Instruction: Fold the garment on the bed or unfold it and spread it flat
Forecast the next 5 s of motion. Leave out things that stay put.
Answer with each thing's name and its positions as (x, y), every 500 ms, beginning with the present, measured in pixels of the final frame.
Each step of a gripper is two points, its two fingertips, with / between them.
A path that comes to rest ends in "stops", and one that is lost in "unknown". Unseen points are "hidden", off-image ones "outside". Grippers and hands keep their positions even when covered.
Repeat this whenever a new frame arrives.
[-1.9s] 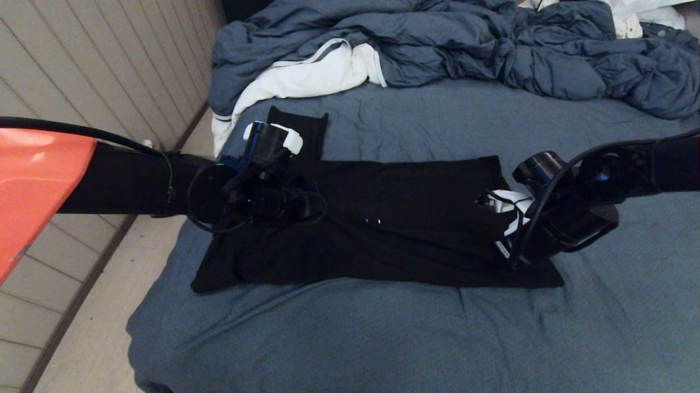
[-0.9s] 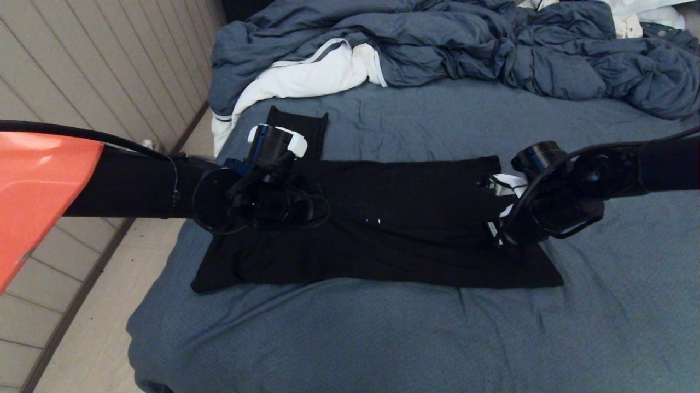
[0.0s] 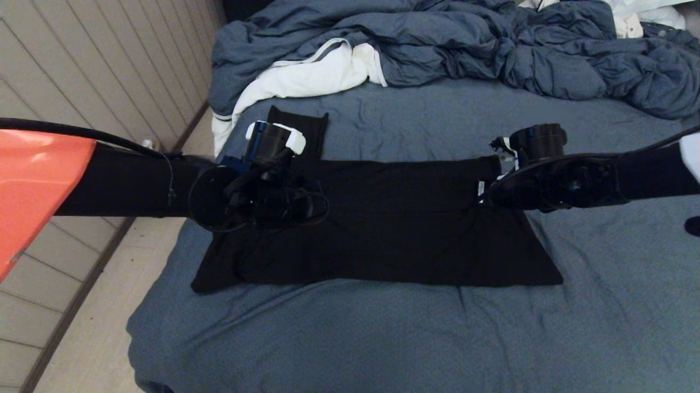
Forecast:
robot's left gripper: (323, 208)/(324, 208) (315, 191)/(316, 191) (280, 172)/(281, 171) (243, 209)/(243, 208) (240, 220)/(241, 219) (223, 219)/(223, 218) (209, 224)/(209, 224) (191, 230)/(203, 216) (202, 249)/(222, 225) (221, 261)/(244, 236) (231, 265)/(255, 238)
robot's right gripper: (485, 196)/(486, 196) (499, 183)/(501, 183) (514, 183)/(515, 183) (540, 208)/(540, 209) (557, 237)/(558, 237) (558, 238)/(559, 239) (579, 232)/(579, 233) (601, 237)/(602, 239) (596, 233)/(597, 234) (590, 230)/(592, 231) (589, 231)/(590, 232)

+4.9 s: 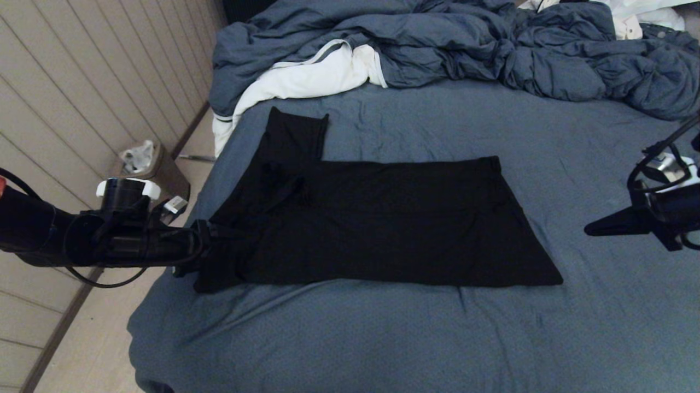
robot's left gripper: (230, 265)/(253, 239) (238, 258)/(251, 242) (244, 250)/(245, 250) (243, 252)/(244, 251) (243, 253)/(244, 252) (243, 253)/(244, 253) (244, 254)/(244, 253) stops
robot's right gripper: (590, 230)/(591, 231) (587, 233)/(588, 234) (581, 232)/(582, 233) (567, 234)/(568, 235) (555, 234)/(572, 248) (540, 240)/(565, 259) (521, 251)/(548, 271) (516, 256)/(537, 272) stops

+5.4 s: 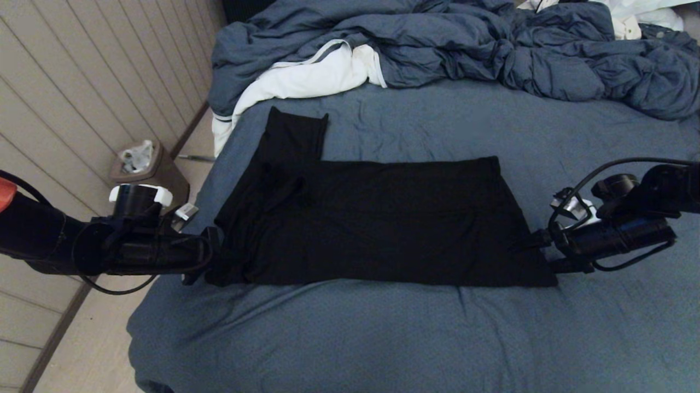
black T-shirt: (370, 217) (370, 217) (370, 217) (370, 219) (370, 220) (370, 222) (371, 226) (372, 236) (374, 253) (373, 267) (375, 274)
robot's left gripper: (248, 257)/(248, 256) (248, 257)/(248, 256) (248, 257)/(248, 256) (251, 258)/(251, 257) (247, 258)/(247, 258) (237, 268)/(238, 267) (231, 266)/(232, 265) (221, 276)/(222, 276) (210, 298)/(211, 297) (202, 322)/(203, 322) (204, 326)/(205, 325)
robot's right gripper: (513, 250)/(539, 270) (513, 250)/(538, 268) (524, 258)/(526, 260) (524, 259)/(525, 259) (533, 259)/(534, 259) (541, 264)/(542, 264) (554, 265)/(555, 266) (566, 266)/(567, 266) (579, 279)/(580, 280) (590, 294)/(592, 295) (589, 303)/(590, 303)

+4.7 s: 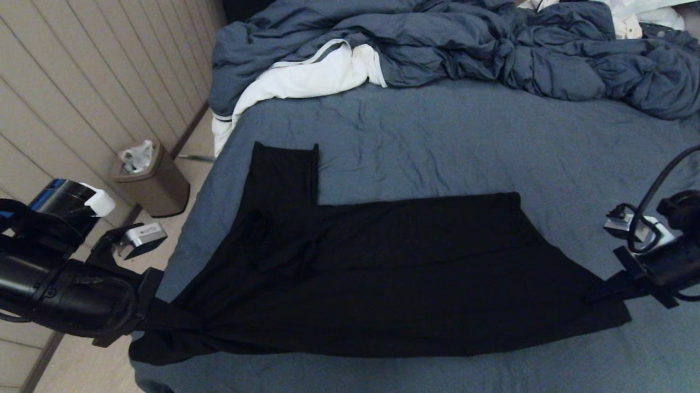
robot's left gripper: (202, 327)/(203, 326) (199, 330)/(210, 324) (186, 322)/(215, 305) (172, 279)/(206, 254) (183, 239)/(200, 226) (207, 199)/(208, 198) (239, 160)/(239, 159) (249, 163)/(255, 158) (254, 174)/(273, 163) (251, 173)/(274, 160) (239, 168)/(264, 153)
robot's right gripper: (589, 300)/(590, 301) (587, 303)/(592, 307) (582, 299)/(607, 315) (605, 260)/(638, 280) (609, 218)/(635, 234) (572, 193)/(602, 213) (547, 177)/(571, 198) (541, 175)/(562, 196) (548, 186)/(569, 204) (548, 189)/(570, 207) (544, 190)/(564, 208)

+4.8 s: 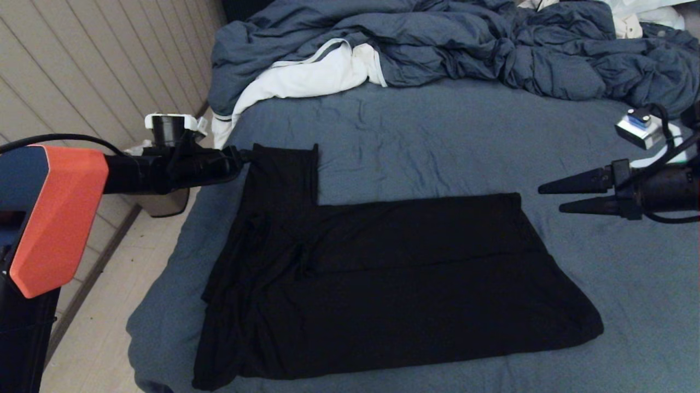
robot's left gripper: (240, 168)/(265, 154) (248, 171)/(273, 157) (262, 172)/(278, 164) (268, 164)/(269, 164) (267, 162)/(268, 162) (267, 161)/(268, 161) (264, 148)/(264, 148) (269, 153)/(270, 153) (275, 199)/(275, 199) (289, 241)/(289, 241) (293, 265)/(294, 265)
robot's right gripper: (546, 190)/(566, 208) (544, 192)/(564, 209) (547, 192)/(565, 209) (548, 192)/(565, 209) (547, 193)/(566, 210) (548, 200)/(561, 210) (555, 212)/(556, 212) (561, 221)/(561, 222) (563, 225)/(563, 225) (561, 227)/(561, 228) (555, 235)/(556, 235)

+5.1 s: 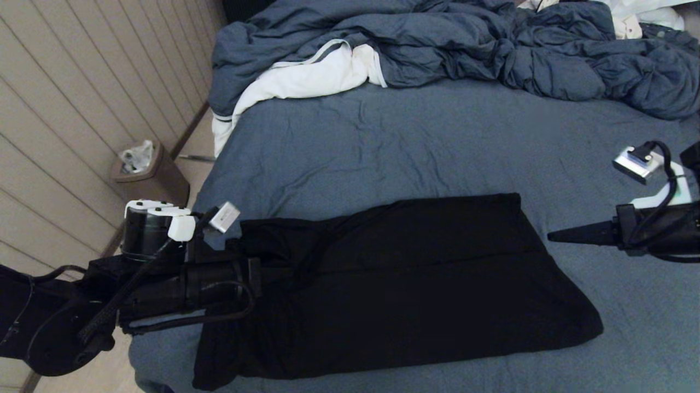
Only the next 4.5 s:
robot's left gripper: (293, 269)/(294, 269) (283, 279)/(303, 277) (274, 301)/(306, 305) (255, 265)/(294, 265) (267, 207)/(306, 198) (274, 197)/(291, 192) (290, 205)/(291, 205) (299, 230)/(300, 230) (322, 279)/(323, 279) (320, 244)/(321, 244)

